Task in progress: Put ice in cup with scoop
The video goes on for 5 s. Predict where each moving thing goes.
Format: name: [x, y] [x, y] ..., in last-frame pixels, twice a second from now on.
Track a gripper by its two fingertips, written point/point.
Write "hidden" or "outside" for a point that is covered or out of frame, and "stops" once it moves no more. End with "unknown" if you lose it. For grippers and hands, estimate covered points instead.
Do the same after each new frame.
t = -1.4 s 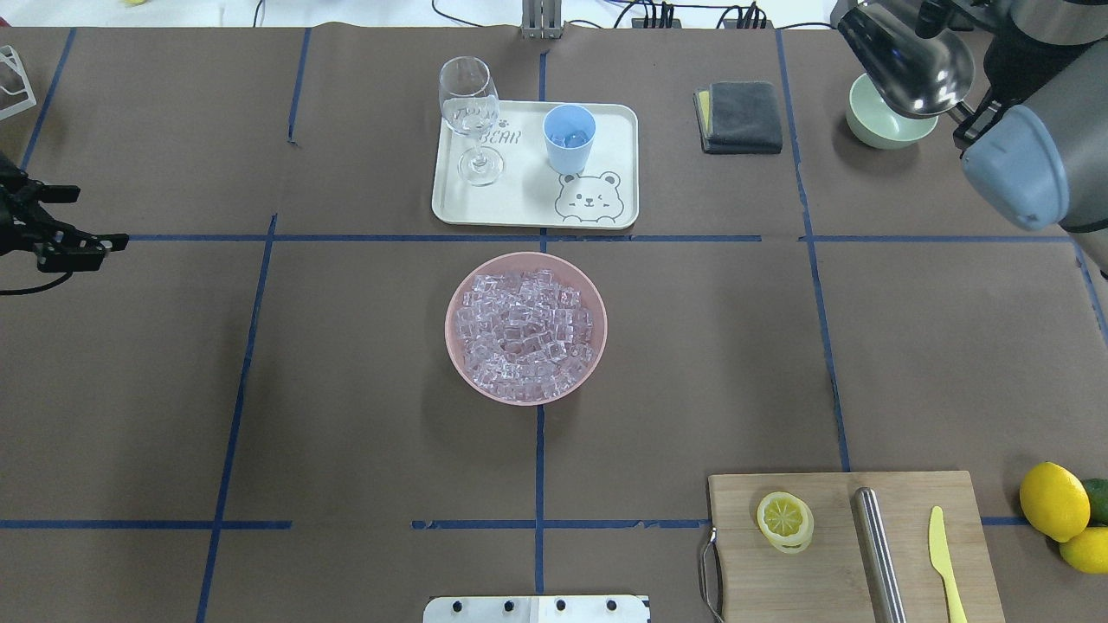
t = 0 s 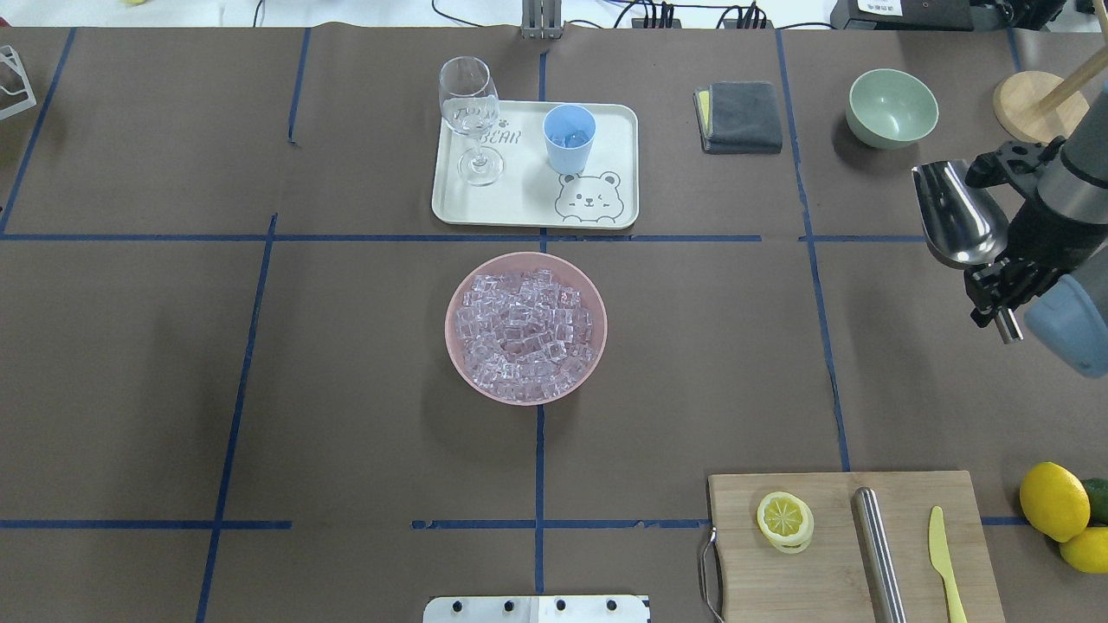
metal ice scoop: [963, 228] [965, 268] [974, 288] [957, 299] [946, 304] stops
robot's right gripper: [978, 321]/[993, 318] [963, 361]/[979, 360] [970, 380]/[985, 379] [959, 379]/[974, 378] [944, 379]/[987, 377] [949, 353]/[1017, 353] [1048, 280]/outside outside outside outside outside

